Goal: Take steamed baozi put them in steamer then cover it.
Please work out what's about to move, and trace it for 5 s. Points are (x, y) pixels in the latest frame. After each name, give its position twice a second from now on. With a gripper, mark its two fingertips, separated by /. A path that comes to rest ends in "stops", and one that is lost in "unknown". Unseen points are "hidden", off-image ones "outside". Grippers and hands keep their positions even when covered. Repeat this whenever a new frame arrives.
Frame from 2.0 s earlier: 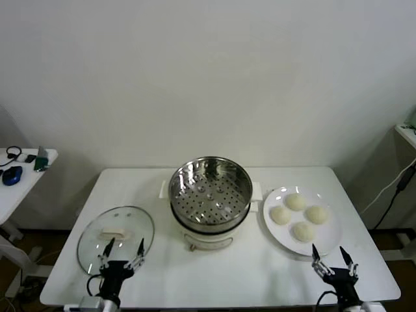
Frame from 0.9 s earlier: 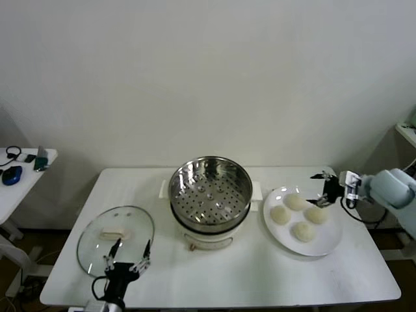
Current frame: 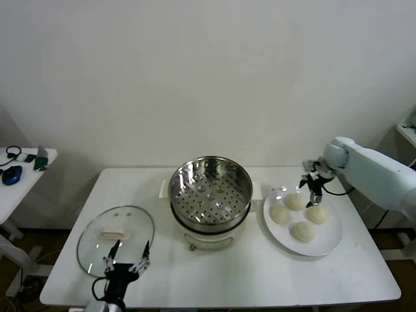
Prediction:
white baozi: (295, 202) (295, 202) (291, 196) (262, 148) (226, 168) (213, 181) stops
robot's right gripper: (298, 188)/(304, 207) (295, 192)/(299, 207) (288, 174)/(293, 188) (237, 143)/(252, 156) (211, 171)/(229, 176) (204, 177)/(221, 181) (208, 163)/(231, 170) (279, 156)/(294, 177) (288, 191)/(296, 213) (281, 199)/(286, 220) (279, 203)/(282, 220)

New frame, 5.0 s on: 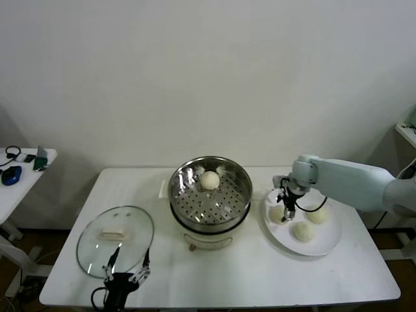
white baozi: (279, 214) (277, 206) (263, 173) (213, 165) (196, 188) (192, 194) stops
robot's right gripper: (279, 203)/(282, 220) (278, 195)/(282, 209) (250, 147)/(254, 163) (201, 165)/(206, 181) (192, 182)/(197, 197) (190, 179)/(196, 200) (233, 164)/(241, 186) (295, 193)/(305, 216) (304, 214)/(312, 237) (301, 219)/(307, 240) (297, 217)/(302, 233)

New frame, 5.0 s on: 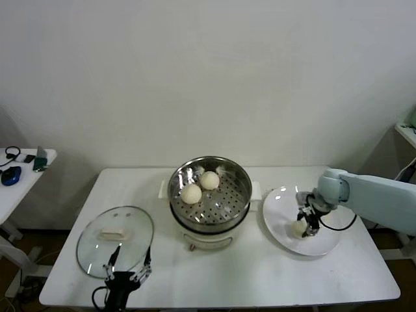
white baozi: (301, 229) (283, 182) (223, 172) (210, 203) (207, 211) stops
white baozi: (317, 214) (317, 214) (317, 214) (317, 214) (317, 214) (317, 214) (317, 214) (317, 214) (310, 202) (299, 182) (288, 162)
robot's right gripper: (297, 217)/(302, 233) (267, 161)/(278, 176) (208, 180)/(227, 187) (201, 207)/(221, 209) (197, 212)/(219, 213) (229, 179)/(254, 187) (305, 175)/(322, 195) (317, 196)/(329, 216) (314, 203)/(322, 221) (315, 199)/(321, 214) (274, 149)/(279, 167)

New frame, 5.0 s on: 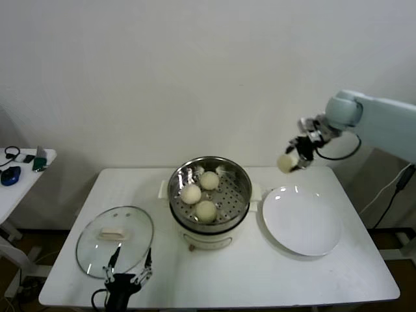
white baozi: (288, 162) (261, 177) (235, 191) (227, 194) stops
robot's left gripper: (120, 246)/(149, 247) (115, 246)/(145, 247) (115, 247)/(145, 247) (113, 246)/(144, 246) (116, 241)/(146, 242) (119, 227)/(149, 230) (117, 222)/(147, 227) (98, 217)/(123, 228) (99, 224)/(112, 238) (103, 219)/(111, 233) (108, 222)/(111, 229)
robot's right gripper: (274, 149)/(279, 167) (231, 167)/(237, 185) (229, 185)/(236, 202) (226, 178)/(234, 200) (230, 134)/(227, 157) (294, 136)/(278, 153) (317, 171)/(297, 181) (329, 226)/(306, 229) (336, 239)/(312, 239) (340, 245)/(316, 244) (340, 246)/(315, 244)

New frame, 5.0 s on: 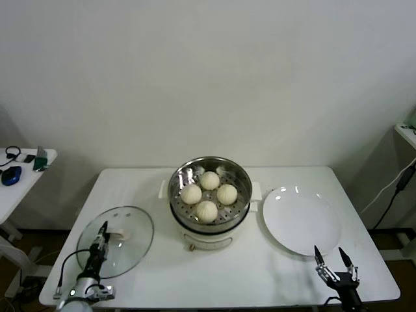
glass lid with white handle: (116, 242) (111, 242) (104, 207) (145, 190) (197, 185) (207, 189) stops
robot's left gripper: (108, 222)/(111, 229) (106, 222)/(107, 223) (94, 186)/(95, 188) (126, 161)/(127, 163) (185, 161)/(185, 163) (206, 165)/(207, 167) (205, 167)/(205, 169) (206, 168)/(206, 171) (196, 168)/(202, 182) (143, 179)/(167, 193) (118, 219)/(146, 222)
robot's right gripper: (340, 246)/(315, 244) (341, 246)/(316, 243) (347, 246)/(320, 243) (343, 239)/(316, 237) (344, 235)/(318, 234) (349, 236)/(323, 234) (349, 238)/(322, 236) (346, 240)/(320, 238) (345, 241)/(318, 239) (341, 235)/(315, 234) (338, 234)/(311, 234)

